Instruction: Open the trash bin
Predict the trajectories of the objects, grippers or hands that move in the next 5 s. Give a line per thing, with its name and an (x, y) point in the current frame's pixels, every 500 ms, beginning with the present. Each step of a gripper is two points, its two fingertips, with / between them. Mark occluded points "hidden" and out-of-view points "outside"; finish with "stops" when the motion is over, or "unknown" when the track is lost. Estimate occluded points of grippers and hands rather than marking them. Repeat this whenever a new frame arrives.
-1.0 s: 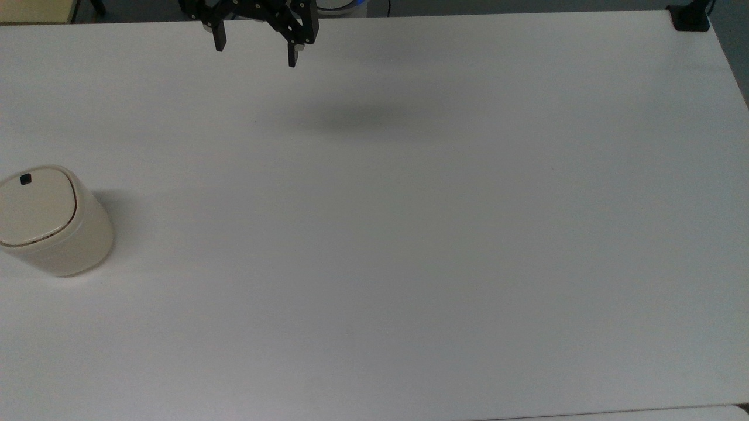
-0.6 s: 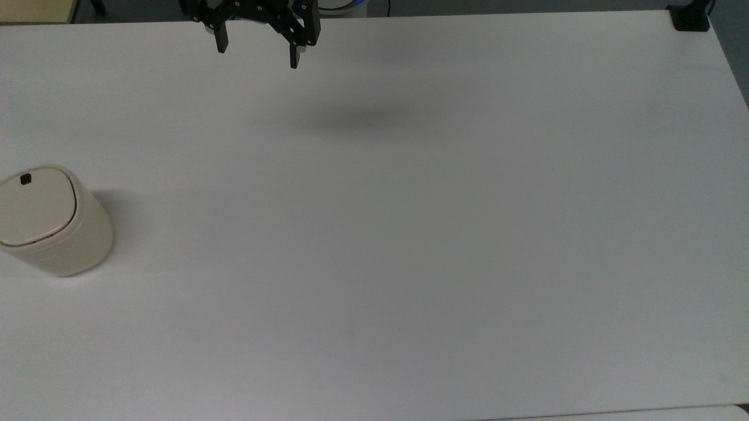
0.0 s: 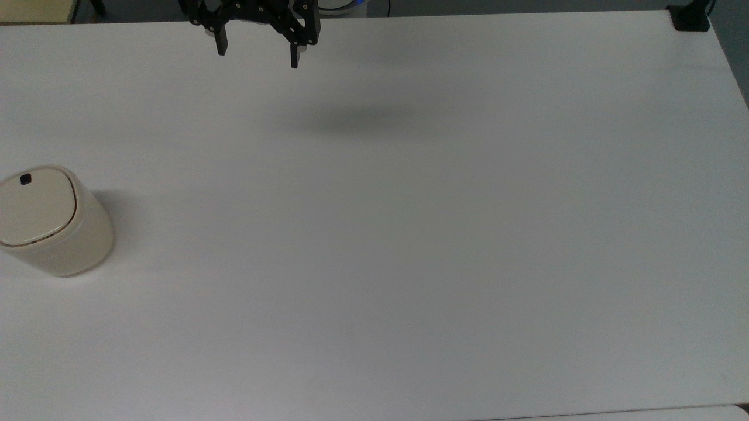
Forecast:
gripper: (226, 51)/(292, 63) (201, 59)/(250, 66) (106, 101)/(107, 102) (24, 140)/(24, 140) outside (7, 173)/(7, 173) (15, 176)/(16, 176) outside (48, 136)/(49, 136) (189, 86)/(190, 87) (277, 59)/(277, 59)

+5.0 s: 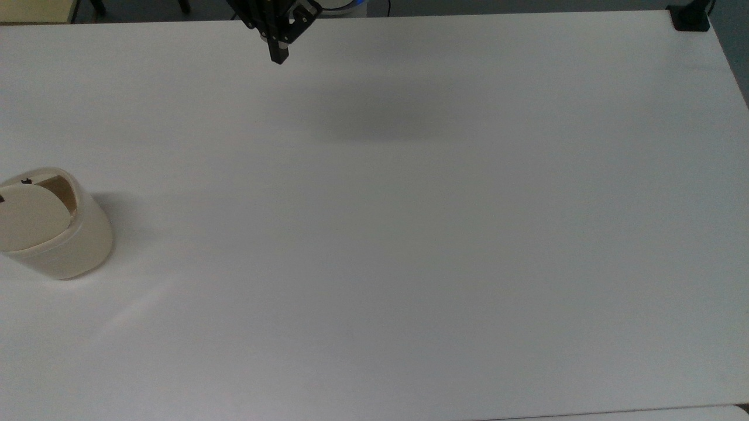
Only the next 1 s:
gripper: (279, 59)/(279, 59) (270, 61)/(298, 63) (238, 51)/(304, 56)

